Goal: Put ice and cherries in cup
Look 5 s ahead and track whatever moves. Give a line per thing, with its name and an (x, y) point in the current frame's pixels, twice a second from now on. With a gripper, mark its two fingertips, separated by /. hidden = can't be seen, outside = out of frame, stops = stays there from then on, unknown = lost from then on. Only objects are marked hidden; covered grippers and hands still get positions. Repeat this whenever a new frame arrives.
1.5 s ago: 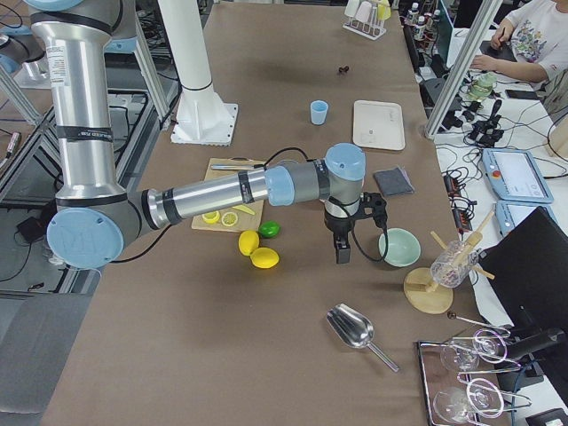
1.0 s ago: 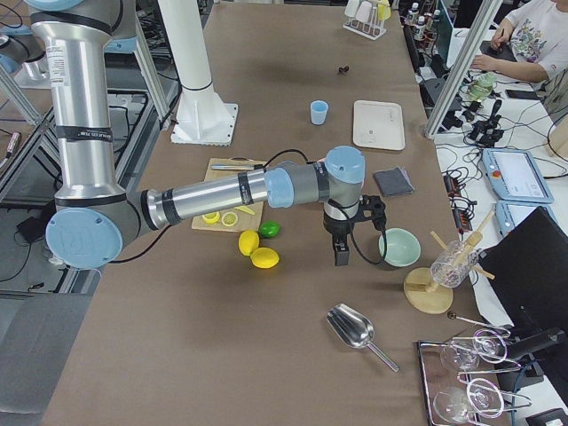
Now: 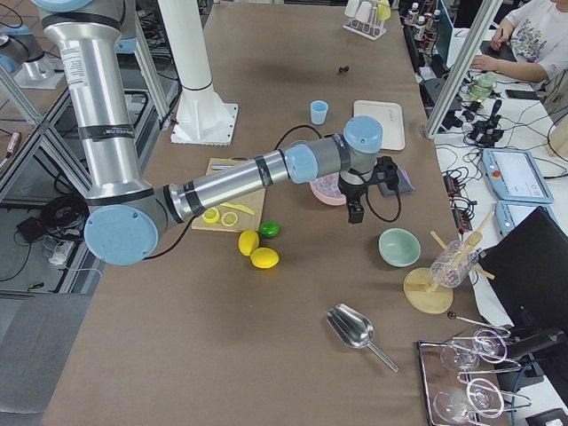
robot's right gripper: (344, 194)/(352, 221) (353, 155)/(362, 176) (341, 143)/(348, 162) (338, 156)/(344, 172) (337, 159)/(342, 175) (335, 163)/(340, 178) (334, 165)/(339, 181) (333, 166)/(338, 181) (331, 168)/(335, 180) (332, 171)/(334, 177) (332, 169)/(334, 174)

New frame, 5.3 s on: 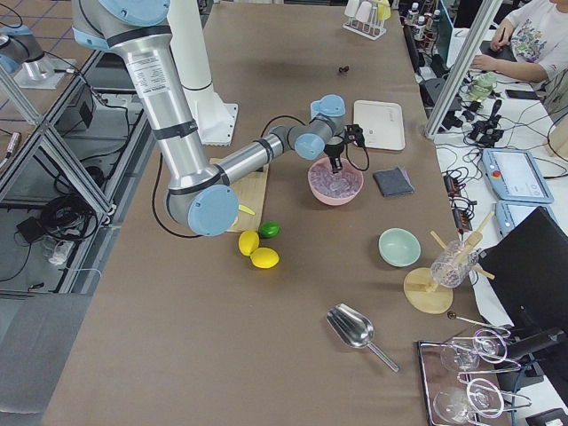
clear ice cube: (336, 172) (346, 137) (340, 107) (334, 95) (330, 102) (326, 106) hidden hidden hidden hidden hidden
robot's right gripper: (333, 166)/(335, 172) (343, 135)/(345, 140) (341, 94)/(342, 98) (333, 91)/(334, 95) (328, 99)/(330, 103) (325, 103)/(326, 106) (324, 100)/(326, 107) (338, 95)/(344, 109) (346, 137)/(361, 150) (339, 166)/(354, 179) (336, 177)/(350, 189)

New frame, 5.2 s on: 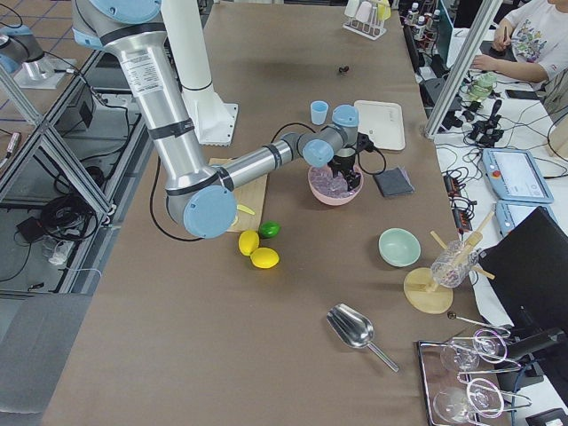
clear ice cube: (336, 184) (336, 184) (336, 183) (336, 182) (336, 181) (337, 152) (339, 116) (336, 93) (328, 99) hidden hidden
robot's right gripper: (336, 177)/(349, 189) (333, 178)/(345, 190) (329, 176)/(341, 188) (332, 184)/(339, 191) (334, 182)/(338, 186) (338, 133)/(342, 137) (347, 95)/(350, 98) (335, 92)/(337, 95) (328, 98)/(329, 101) (324, 101)/(326, 104) (326, 93)/(332, 105)

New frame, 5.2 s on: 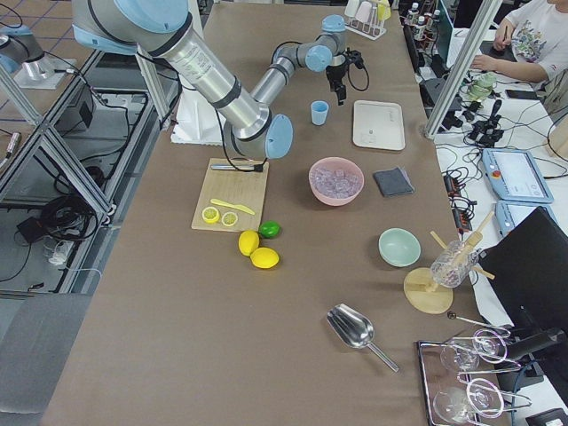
robot's right gripper: (333, 93)/(340, 105) (348, 131)/(361, 144) (344, 161)/(360, 172) (331, 171)/(347, 181) (327, 173)/(342, 182) (337, 174)/(353, 183) (341, 180)/(354, 188) (336, 181)/(350, 188) (336, 182)/(348, 188) (337, 183)/(344, 186) (337, 183)/(343, 187)

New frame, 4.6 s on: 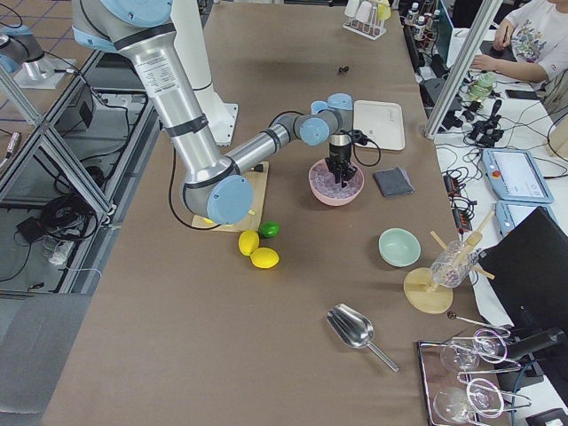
clear ice cube: (339, 185) (339, 185) (339, 185) (339, 183) (338, 180) (338, 151) (338, 117) (332, 110) (325, 108) (320, 106) hidden
robot's left gripper: outside/(331, 6) outside/(331, 6) outside/(329, 6) outside/(329, 6) outside/(328, 6) outside/(328, 6) outside/(329, 6) (333, 3)/(331, 10) (335, 6)/(332, 13) (337, 11)/(334, 18) (347, 35)/(343, 43)
robot's right gripper: (338, 183)/(343, 186) (335, 182)/(344, 187) (332, 181)/(345, 188) (334, 183)/(342, 187) (336, 181)/(341, 183) (337, 152)/(342, 155) (337, 114)/(341, 116) (326, 98)/(329, 101) (321, 101)/(323, 104) (321, 102)/(327, 109) (345, 101)/(353, 113)

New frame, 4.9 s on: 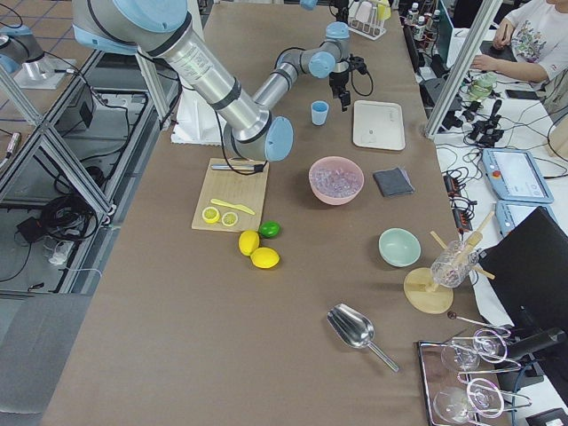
dark cherries: hidden hidden (343, 69) (343, 69) (343, 69) (344, 69) (345, 68) (347, 68) (349, 69) (343, 76) (336, 85)
robot's left gripper: (346, 28)/(341, 34) (345, 58)/(340, 66) (343, 63)/(338, 72) (343, 61)/(340, 70) (343, 61)/(339, 70) (344, 61)/(341, 70) (344, 63)/(342, 71) (344, 67)/(343, 69) (345, 63)/(345, 65) (347, 61)/(347, 62) (328, 84)/(328, 85)
robot's right gripper: (336, 99)/(345, 111) (369, 133)/(381, 148) (374, 194)/(393, 213) (350, 229)/(370, 250) (343, 243)/(360, 269) (346, 251)/(357, 278) (344, 254)/(355, 282) (340, 256)/(351, 284) stops

